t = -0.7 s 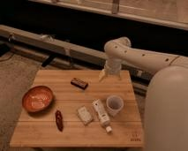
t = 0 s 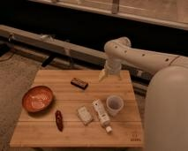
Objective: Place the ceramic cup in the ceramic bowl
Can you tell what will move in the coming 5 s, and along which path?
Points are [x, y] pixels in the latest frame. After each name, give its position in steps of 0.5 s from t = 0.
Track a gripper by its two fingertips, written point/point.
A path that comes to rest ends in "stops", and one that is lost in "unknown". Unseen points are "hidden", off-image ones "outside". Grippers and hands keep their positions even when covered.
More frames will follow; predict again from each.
white ceramic cup: [115, 105] [115, 105] [115, 105] [115, 105] [115, 105] [115, 105] [115, 105] [115, 105] [115, 103] [116, 96] [102, 90]
robot's right gripper: [100, 82]/[119, 81] [100, 82]/[119, 81] [100, 82]/[119, 81] [100, 82]/[119, 80] [108, 86]/[128, 84] [113, 95]/[133, 96] [113, 99]/[133, 100] [114, 101]/[134, 103] [117, 104]/[128, 105] [122, 98]/[124, 98] [110, 85]/[112, 85]

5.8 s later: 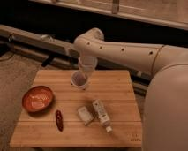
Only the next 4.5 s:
white ceramic cup: [79, 80] [76, 81] [72, 82] [65, 83] [56, 83] [47, 86] [39, 91] [36, 93] [34, 94] [40, 94]
robot's right gripper: [86, 78]/[87, 77] [76, 80]/[77, 79] [76, 80]/[77, 79] [76, 80]/[77, 79] [65, 79]/[65, 78] [51, 83]/[52, 82] [45, 87]/[45, 86] [38, 93]/[44, 85] [33, 97]/[45, 83] [31, 98]/[43, 84]

